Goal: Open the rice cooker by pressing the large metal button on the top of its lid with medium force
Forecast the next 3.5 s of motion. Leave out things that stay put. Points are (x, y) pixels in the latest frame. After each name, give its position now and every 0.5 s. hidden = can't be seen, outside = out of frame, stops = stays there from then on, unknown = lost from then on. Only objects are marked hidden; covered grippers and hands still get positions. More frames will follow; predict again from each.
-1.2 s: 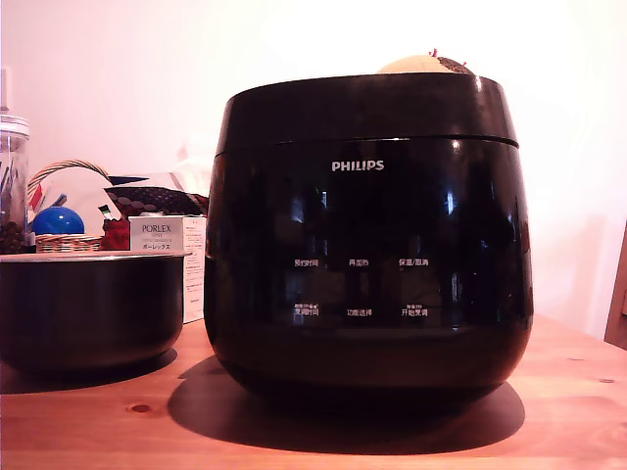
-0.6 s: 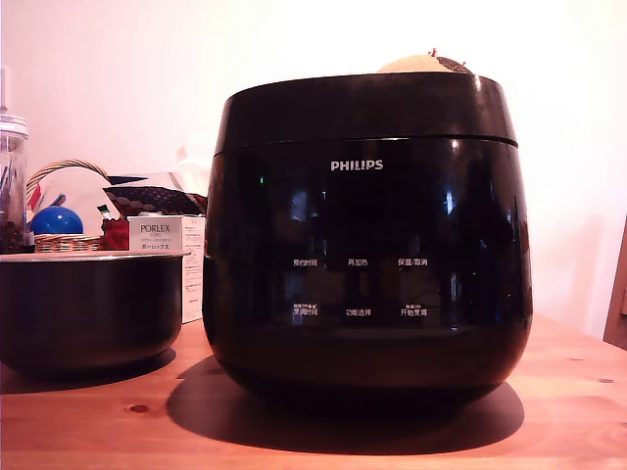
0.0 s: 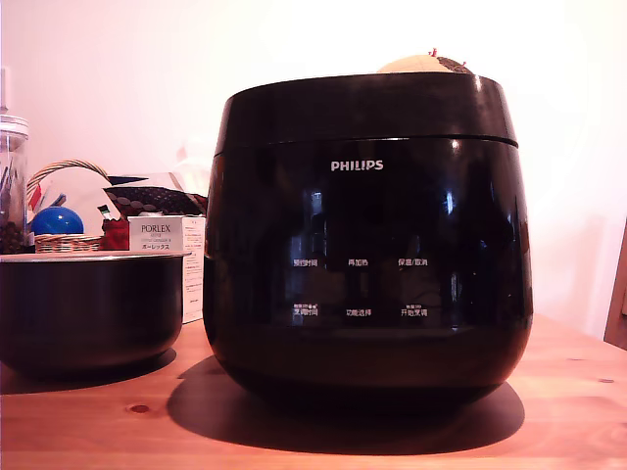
black rice cooker lid: (365, 110) (365, 110) (365, 110) (365, 110) (365, 110) (365, 95) (364, 77) (363, 67)

